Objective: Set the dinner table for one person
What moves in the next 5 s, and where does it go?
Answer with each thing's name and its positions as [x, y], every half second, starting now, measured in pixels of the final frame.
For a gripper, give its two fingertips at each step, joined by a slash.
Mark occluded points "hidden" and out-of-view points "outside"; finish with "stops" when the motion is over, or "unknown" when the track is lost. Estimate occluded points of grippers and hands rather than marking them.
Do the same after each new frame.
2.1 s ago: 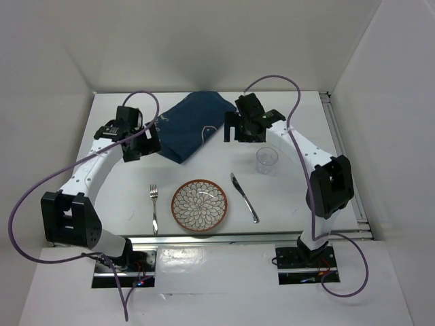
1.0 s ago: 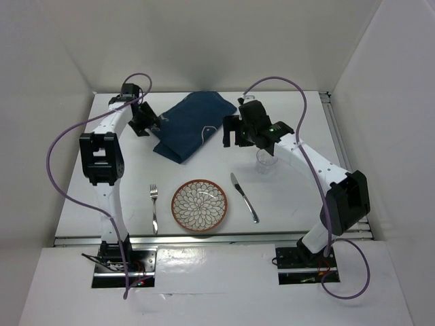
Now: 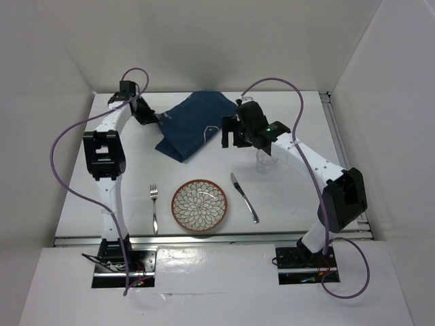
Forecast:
navy whale placemat: [194, 124] [187, 119] [198, 130] [209, 137] [209, 137] [210, 137] [213, 137] stops
clear drinking glass: [266, 160] [266, 160] [266, 160] [266, 160] [266, 160] [266, 160] [266, 160] [272, 159] [293, 158] [298, 158] [298, 158]
robot's left gripper: [158, 120]/[158, 120] [167, 91]/[167, 91] [219, 113]/[222, 113] [151, 116]/[163, 112] [146, 159]/[162, 150] [157, 155]/[157, 155] [154, 148]/[154, 148] [153, 150]/[153, 150] [150, 152]/[155, 149] [148, 158]/[161, 149] [158, 144]/[158, 144]
robot's right gripper: [223, 142]/[245, 140] [227, 138]/[250, 137] [237, 145]/[260, 146] [232, 143]/[253, 148] [233, 139]/[252, 143] [271, 135]/[291, 143] [271, 151]/[284, 156] [281, 159]/[281, 159] [301, 158]/[311, 165] [301, 129]/[321, 143] [249, 154]/[256, 157]

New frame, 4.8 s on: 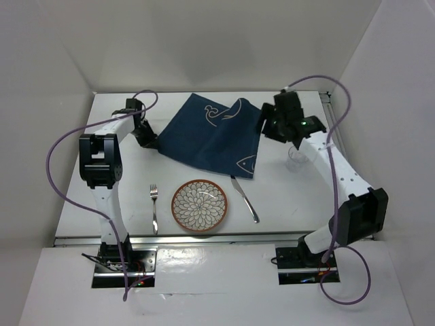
navy whale placemat: [213, 137] [214, 138] [213, 139] [213, 139] [207, 113] [205, 114] [211, 113] [208, 127] [204, 135] stops
robot's left gripper: [157, 147]/[157, 147] [156, 149]/[156, 149] [155, 154]/[155, 154] [154, 152]/[154, 152] [150, 110]/[150, 110] [154, 157]/[154, 157] [153, 114]/[153, 114] [156, 135]/[156, 135] [140, 141]/[157, 131] [161, 145]/[161, 145] [162, 156]/[162, 156]
robot's right gripper: [256, 130]/[271, 135] [241, 172]/[254, 182] [243, 174]/[254, 188] [246, 183]/[247, 184] [253, 121]/[253, 121] [258, 148]/[258, 148] [259, 114]/[259, 114] [260, 130]/[260, 130] [259, 128]/[270, 136] [237, 135]/[237, 135] [243, 158]/[243, 158]

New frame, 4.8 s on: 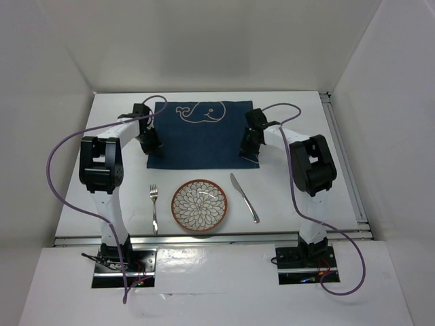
clear drinking glass: hidden hidden hidden [298, 158] [297, 158] [295, 158] [267, 121] [246, 98] [245, 107] stops
robot's left gripper: [161, 156]/[161, 156] [162, 159]/[162, 159] [161, 161]/[162, 161] [146, 129]/[162, 124] [159, 146]/[174, 142] [162, 148]/[175, 146] [174, 144]/[175, 143] [176, 148]/[176, 148] [176, 149]/[176, 149] [165, 146]/[178, 144] [154, 192]/[169, 188]
robot's right gripper: [241, 154]/[241, 154] [245, 160]/[245, 160] [251, 161]/[251, 161] [291, 124]/[306, 135] [303, 150]/[317, 163] [306, 163]/[306, 163] [277, 108]/[278, 108] [256, 104]/[257, 105] [255, 110]/[256, 110] [245, 102]/[261, 110] [254, 95]/[274, 104]

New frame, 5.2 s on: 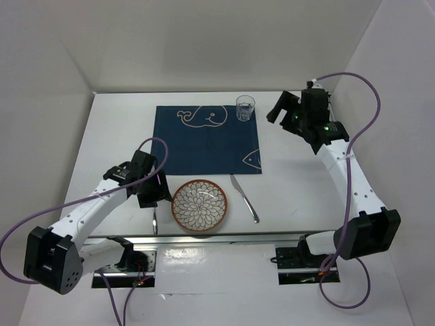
floral plate with orange rim: [199, 205] [199, 205] [200, 190] [206, 158] [206, 139] [211, 136] stops
silver table knife: [245, 198] [245, 198] [245, 198] [245, 198] [245, 198] [245, 198] [244, 198] [244, 198] [242, 199] [238, 201] [237, 203]
robot's left gripper: [157, 205]/[172, 199] [170, 214]/[179, 210] [181, 202]/[181, 202] [185, 154]/[185, 154] [187, 142]/[187, 142] [192, 142]/[192, 142] [183, 142]/[195, 134] [167, 118]/[181, 112] [164, 136]/[179, 130] stops
robot's right gripper: [268, 115]/[288, 125] [271, 132]/[291, 142] [272, 136]/[293, 146] [273, 137]/[294, 147] [274, 141]/[295, 150] [266, 151]/[287, 159] [245, 178]/[264, 179] [239, 201]/[253, 198] [242, 207]/[248, 205] [240, 208]/[240, 208] [240, 207]/[244, 206]

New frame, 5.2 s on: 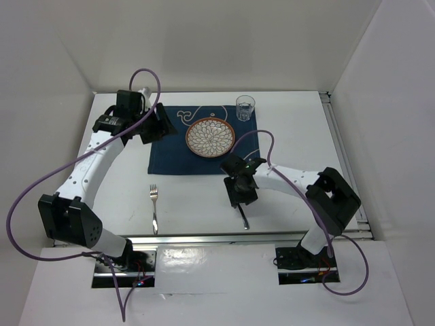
silver table knife: [237, 203] [237, 203] [240, 203] [238, 200] [238, 182] [246, 158] [246, 145] stops
silver fork: [154, 208] [154, 208] [154, 208] [154, 208] [154, 208] [154, 208] [154, 208] [154, 208] [154, 208] [155, 201] [160, 172]
robot's left gripper: [162, 137]/[176, 132] [161, 138]/[176, 132] [161, 138]/[175, 132] [161, 137]/[175, 131] [161, 137]/[175, 131] [150, 161]/[164, 156] [148, 175]/[162, 169] [146, 185]/[164, 178] [149, 210]/[161, 205] [154, 208]/[155, 207] [157, 160]/[157, 160]
robot's right gripper: [234, 206]/[246, 203] [236, 209]/[245, 206] [240, 207]/[241, 207] [239, 206]/[241, 206] [236, 182]/[239, 182] [247, 160]/[249, 160] [247, 150]/[249, 150] [244, 149]/[252, 149] [241, 142]/[259, 142] [250, 143]/[270, 143] [260, 143]/[280, 143]

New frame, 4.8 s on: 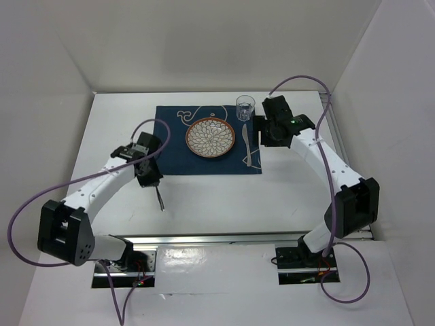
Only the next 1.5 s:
silver fork: [156, 185] [170, 145] stops
robot's left gripper: [155, 184]/[155, 184] [170, 140]/[170, 140] [170, 144]/[170, 144] [166, 143]/[175, 143]
robot's right gripper: [256, 144]/[275, 144] [265, 143]/[285, 144] [272, 145]/[292, 147] [271, 147]/[294, 149]

